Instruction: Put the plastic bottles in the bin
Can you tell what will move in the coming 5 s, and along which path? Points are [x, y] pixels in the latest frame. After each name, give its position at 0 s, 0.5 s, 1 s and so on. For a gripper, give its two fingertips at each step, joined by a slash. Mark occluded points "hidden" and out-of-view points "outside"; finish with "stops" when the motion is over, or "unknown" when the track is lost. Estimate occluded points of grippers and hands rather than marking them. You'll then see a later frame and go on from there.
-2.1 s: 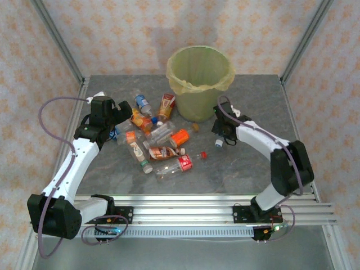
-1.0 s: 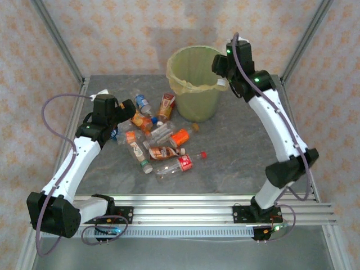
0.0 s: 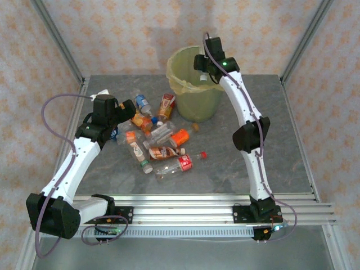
clear bottle with white cap: [204, 64] [205, 71] [208, 78] hidden hidden hidden hidden [222, 94] stops
green bin with liner: [200, 83] [200, 83] [201, 83] [205, 86] [210, 89] [214, 93] stops
clear bottle with orange label and gold cap: [182, 136] [182, 136] [182, 136] [182, 136] [182, 136] [183, 138] [185, 141] [185, 144] stops
robot's left gripper: [110, 114]/[129, 105] [109, 114]/[129, 106] [109, 115]/[129, 106] [109, 115]/[129, 106] [110, 115]/[130, 107] [110, 115]/[130, 107] [110, 115]/[130, 107] [110, 115]/[130, 107] [105, 117]/[125, 109] [97, 130]/[116, 120] [118, 152]/[134, 140]
robot's right gripper: [198, 62]/[209, 63] [199, 75]/[210, 74] [204, 84]/[215, 83] [210, 90]/[220, 88] [215, 94]/[225, 92] [219, 99]/[230, 97] [216, 101]/[229, 99] [211, 89]/[229, 87] [215, 77]/[234, 76] [222, 77]/[246, 79] [231, 89]/[255, 93]

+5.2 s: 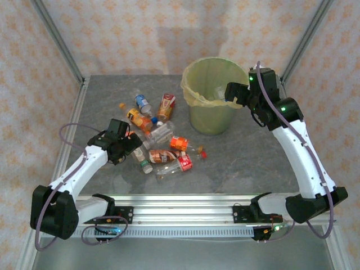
clear tea bottle with green band: [139, 155] [139, 156] [136, 158] [132, 156] [130, 143] [155, 108] [171, 83] [178, 78] [187, 78] [196, 77] [217, 67]
robot's left gripper: [121, 156]/[137, 143] [128, 153]/[141, 144] [126, 159]/[139, 151] [127, 159]/[135, 154] [121, 140]/[130, 134] [140, 98]/[147, 92] [168, 75]/[176, 70] [171, 69]/[178, 64] [184, 72]/[191, 68] [184, 73]/[197, 67] [149, 73]/[168, 66]
robot's right gripper: [232, 89]/[256, 94] [231, 90]/[254, 95] [231, 90]/[254, 95] [230, 91]/[254, 96] [228, 90]/[251, 95] [205, 100]/[225, 102] [182, 103]/[197, 102] [182, 99]/[195, 97] [184, 96]/[198, 93] [185, 94]/[192, 93] [208, 77]/[216, 78]

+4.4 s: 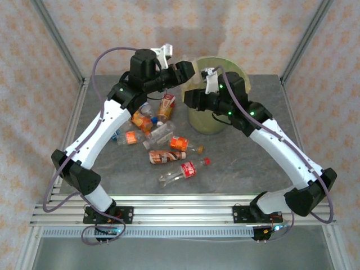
clear tea bottle with green band: [192, 79] [213, 69] [212, 71] [206, 75] [207, 81] [203, 91] stops
cola bottle with red cap: [183, 172] [182, 171] [182, 171] [183, 171] [183, 171] [183, 171] [183, 171] [182, 170] [190, 162] [194, 139] [196, 113]
robot's left gripper: [187, 72]/[195, 68] [158, 71]/[177, 64] [140, 105]/[161, 105] [158, 133]/[176, 144] [167, 146]/[180, 161] [172, 157]/[180, 171] [170, 167]/[177, 179] [170, 170]/[176, 181] [177, 169]/[181, 176] [183, 144]/[190, 151] [187, 125]/[194, 132]
robot's right gripper: [184, 94]/[190, 94] [205, 81]/[213, 81] [204, 80]/[212, 80] [202, 87]/[210, 87] [198, 95]/[211, 95] [202, 87]/[221, 87] [231, 75]/[256, 78] [238, 76]/[264, 80] [237, 78]/[263, 83] [223, 83]/[245, 87] [205, 83]/[221, 84]

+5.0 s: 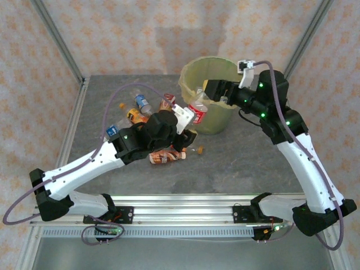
cola bottle with red cap: [196, 113] [198, 107] [202, 94] [207, 72] [207, 88] [207, 94] [207, 96] [207, 97] [204, 96] [199, 95] [199, 94]
robot's left gripper: [187, 126]/[194, 132] [191, 120]/[199, 126] [178, 109]/[199, 123] [145, 102]/[171, 109] [132, 104]/[158, 106] [135, 107]/[160, 108] [135, 107]/[160, 108] [136, 107]/[161, 108] [134, 107]/[159, 107] [124, 110]/[148, 108] [118, 125]/[139, 120]
robot's right gripper: [205, 83]/[222, 83] [197, 86]/[203, 86] [203, 67]/[209, 67] [213, 34]/[221, 34] [203, 68]/[210, 68] [210, 74]/[217, 74] [208, 83]/[214, 83] [204, 85]/[210, 84] [196, 77]/[211, 76] [200, 70]/[220, 69] [219, 74]/[243, 78]

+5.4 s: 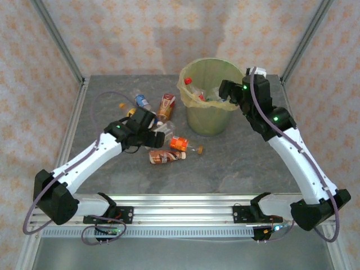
brown coffee bottle: [166, 157] [166, 157] [166, 157] [169, 159] [169, 160] [171, 148] [184, 111] [209, 61] [216, 66] [222, 87] [224, 98]
robot's left gripper: [141, 135]/[159, 138] [154, 145]/[169, 156] [157, 148]/[171, 160] [159, 156]/[170, 166] [158, 162]/[168, 170] [160, 154]/[169, 160] [165, 115]/[176, 121] [196, 65]/[208, 70] [206, 67]/[218, 72] [206, 68]/[222, 75] [191, 56]/[211, 63]
robot's right gripper: [227, 84]/[250, 90] [233, 84]/[257, 91] [234, 84]/[258, 91] [235, 85]/[259, 92] [234, 85]/[258, 92] [235, 86]/[258, 93] [243, 90]/[267, 99] [245, 100]/[267, 110] [245, 105]/[267, 115] [242, 111]/[264, 120] [228, 123]/[249, 132]

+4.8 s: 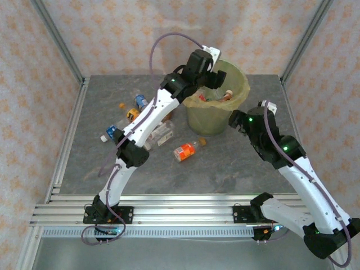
clear bottle with orange label and gold cap: [188, 150] [188, 150] [188, 150] [188, 150] [189, 149] [191, 149] [184, 142] [188, 108] [206, 73] [213, 70] [214, 82]
robot's left gripper: [203, 66]/[220, 73] [155, 65]/[180, 69] [102, 102]/[129, 96] [89, 110]/[115, 101] [93, 110]/[119, 101] [93, 111]/[118, 101] [85, 118]/[108, 104] [76, 124]/[98, 107] [76, 124]/[98, 108] [77, 124]/[100, 108] [79, 123]/[102, 108]
robot's right gripper: [237, 115]/[258, 124] [211, 135]/[230, 143] [192, 140]/[209, 149] [182, 142]/[199, 151] [183, 147]/[198, 155] [189, 151]/[199, 155] [181, 151]/[192, 150] [176, 117]/[188, 115] [204, 71]/[217, 72] [206, 78]/[217, 78] [203, 83]/[215, 82]

